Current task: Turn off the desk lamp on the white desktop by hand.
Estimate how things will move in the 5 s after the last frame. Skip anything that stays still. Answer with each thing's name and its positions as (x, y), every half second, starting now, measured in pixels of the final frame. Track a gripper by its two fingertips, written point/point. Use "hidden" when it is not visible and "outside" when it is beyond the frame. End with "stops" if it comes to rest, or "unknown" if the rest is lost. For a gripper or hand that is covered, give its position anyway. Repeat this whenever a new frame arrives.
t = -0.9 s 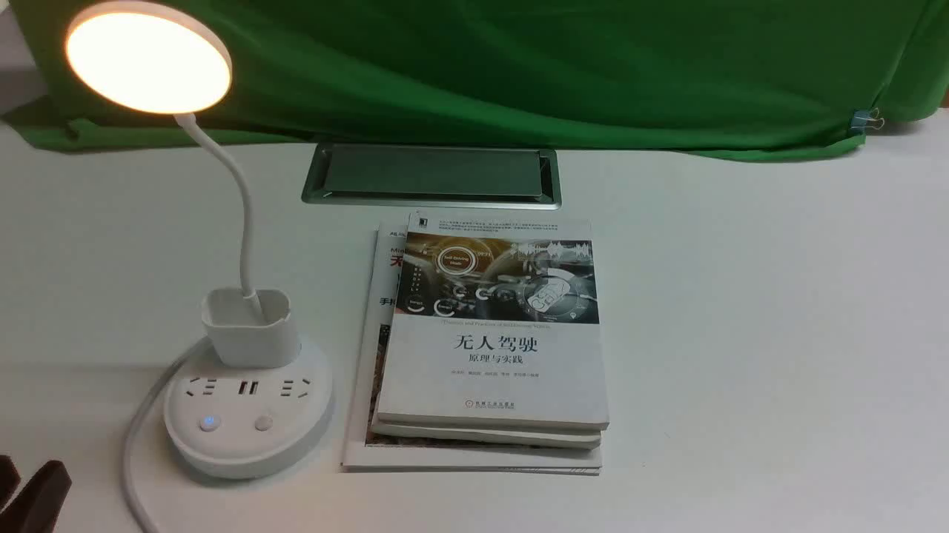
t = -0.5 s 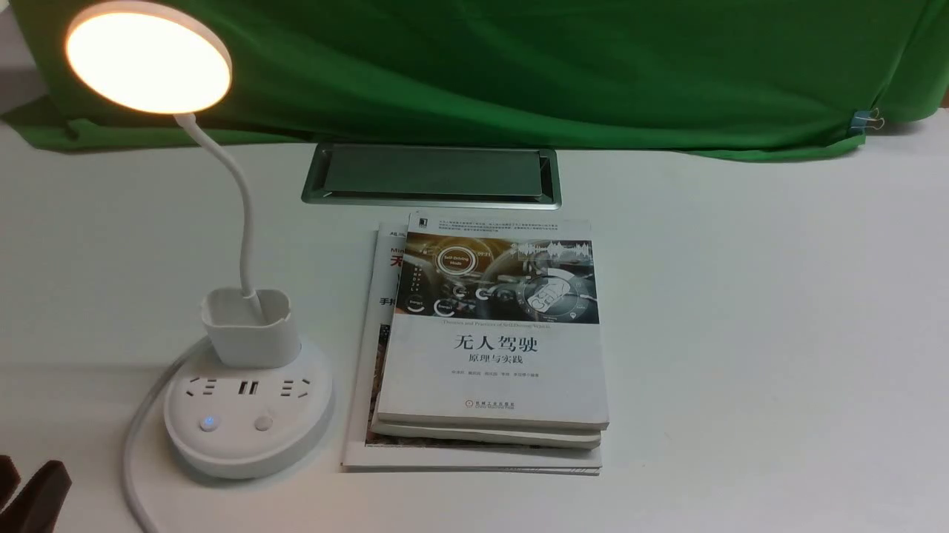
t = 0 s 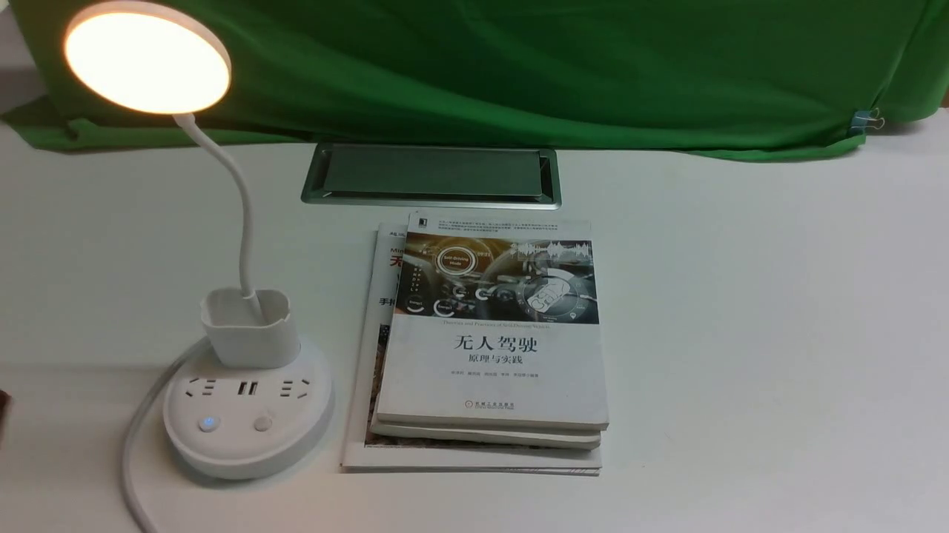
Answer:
robot's left gripper: outside outside (68, 389)/(105, 388) (186, 437)/(186, 437) (264, 420)/(264, 420) (290, 429)/(290, 429) (278, 405)/(278, 405) (259, 418)/(259, 418) (260, 414)/(260, 414) (271, 423)/(271, 423) (263, 392)/(263, 392)

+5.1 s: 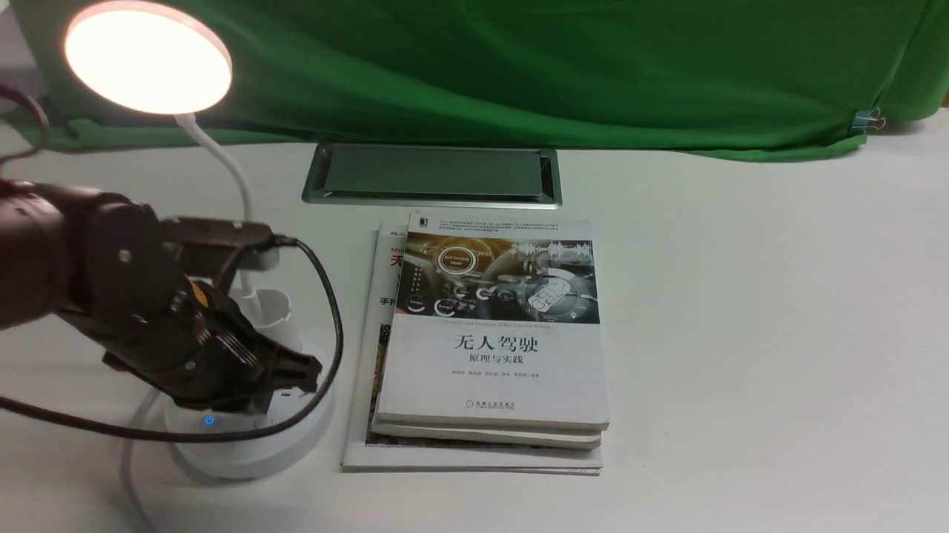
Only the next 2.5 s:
robot's left gripper: (268, 407)/(268, 407) (265, 420)/(266, 420) (153, 342)/(153, 342) (3, 267)/(3, 267) outside (61, 488)/(61, 488)

